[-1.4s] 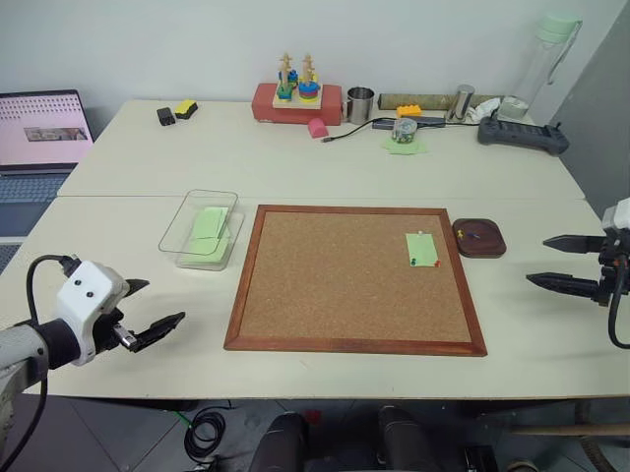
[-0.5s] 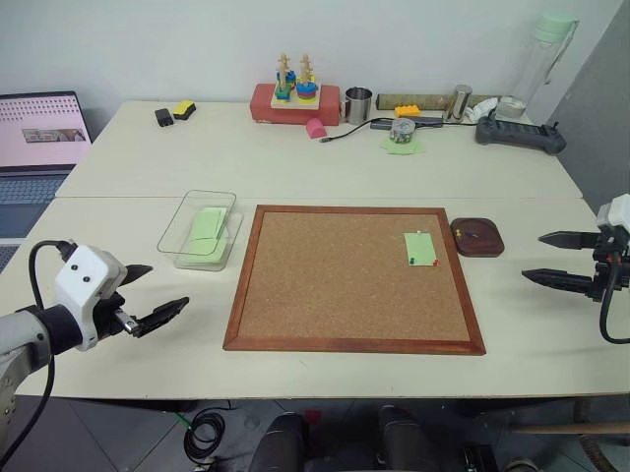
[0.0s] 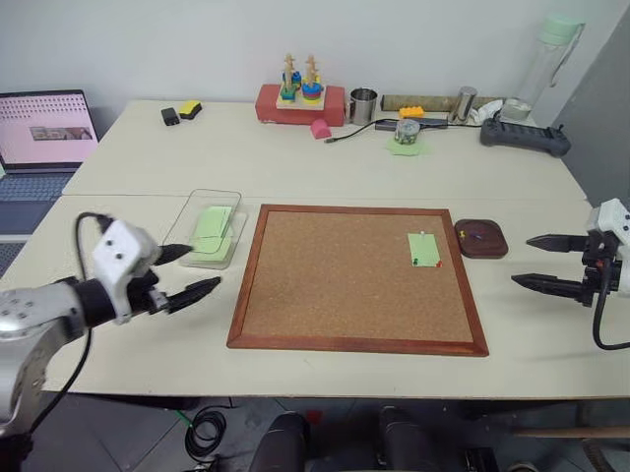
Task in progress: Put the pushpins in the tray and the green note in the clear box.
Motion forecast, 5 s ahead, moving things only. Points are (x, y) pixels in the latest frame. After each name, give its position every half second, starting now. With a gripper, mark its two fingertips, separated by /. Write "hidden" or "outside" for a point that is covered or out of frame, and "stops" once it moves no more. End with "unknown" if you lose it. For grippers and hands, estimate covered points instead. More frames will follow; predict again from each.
white pushpin: (422, 233) (421, 233) (420, 232) (419, 232) (428, 225) (437, 217) (453, 219) (465, 231) (466, 234) hidden hidden
left gripper: (194, 248)/(222, 279) (249, 257)/(268, 279) (304, 266)/(314, 278) (348, 273)/(349, 277) (346, 274)/(348, 278) (345, 274)/(347, 278) (344, 274)/(346, 278) (343, 275)/(345, 278) (341, 277)/(343, 280) stops
right gripper: (526, 242)/(511, 277) (490, 235)/(474, 264) (454, 228)/(436, 250) (423, 221)/(408, 235) (431, 216)/(419, 227) (439, 211)/(431, 218) (454, 215)/(450, 218) (469, 224)/(460, 231) (459, 238)/(446, 252) (438, 246)/(425, 261) (429, 254)/(424, 260)

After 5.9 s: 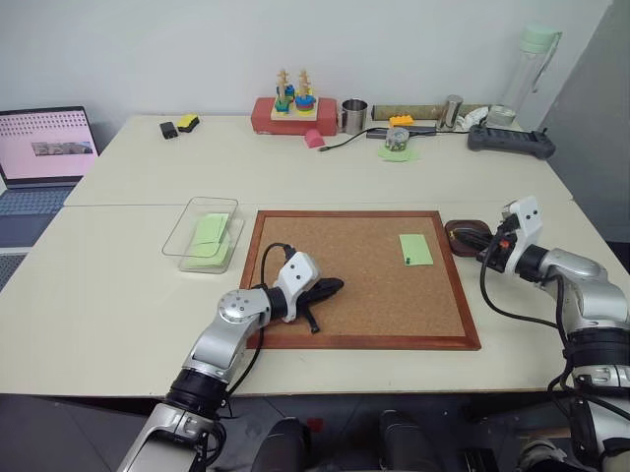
red pushpin: (454, 233) hidden hidden hidden hidden hidden hidden (477, 238) (477, 238) (477, 238) hidden
green pushpin: (408, 261) (409, 261) (410, 261) (411, 261) (410, 259) (408, 249) (398, 247) (387, 253) (379, 259) (375, 259) (376, 246)
green paper note: (416, 250) (417, 250) (418, 250) (418, 250) (418, 247) (415, 235) (403, 228) (390, 229) (381, 234) (379, 234) (367, 239)
left gripper: (343, 280)/(345, 284) (344, 280)/(345, 284) (344, 280)/(346, 284) (345, 280)/(346, 284) (345, 278)/(347, 282) (345, 269)/(349, 274) (360, 238)/(372, 243) (386, 241)/(390, 244) (386, 232)/(389, 235) (382, 233)/(385, 235) (370, 235)/(373, 238)
right gripper: (454, 230)/(451, 233) (472, 228)/(462, 234) (443, 239)/(427, 259) (416, 251)/(403, 270) (410, 253)/(404, 261) (408, 245)/(404, 251) (397, 245)/(394, 250) (387, 251)/(383, 256) (378, 258)/(375, 263) (374, 258)/(372, 263) (375, 243)/(373, 248)

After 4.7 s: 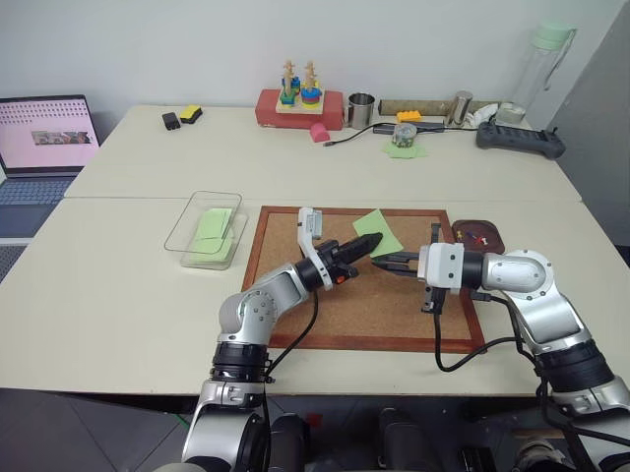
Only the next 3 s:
green pushpin: (374, 259) (376, 246) hidden hidden hidden hidden hidden
green paper note: (378, 234) (369, 236) (372, 234) (362, 230) (314, 209) (215, 197) (218, 222)
left gripper: (380, 233)/(383, 235) (372, 232)/(375, 235) (377, 230)/(379, 233) (367, 227)/(369, 230) (319, 207)/(322, 210) (214, 193)/(220, 196) (196, 203)/(213, 205)
right gripper: (373, 258)/(371, 263) (418, 239)/(416, 243) (478, 233)/(475, 237) (472, 216)/(460, 228) (455, 182)/(429, 216) (385, 191)/(379, 239) (384, 201)/(379, 249)

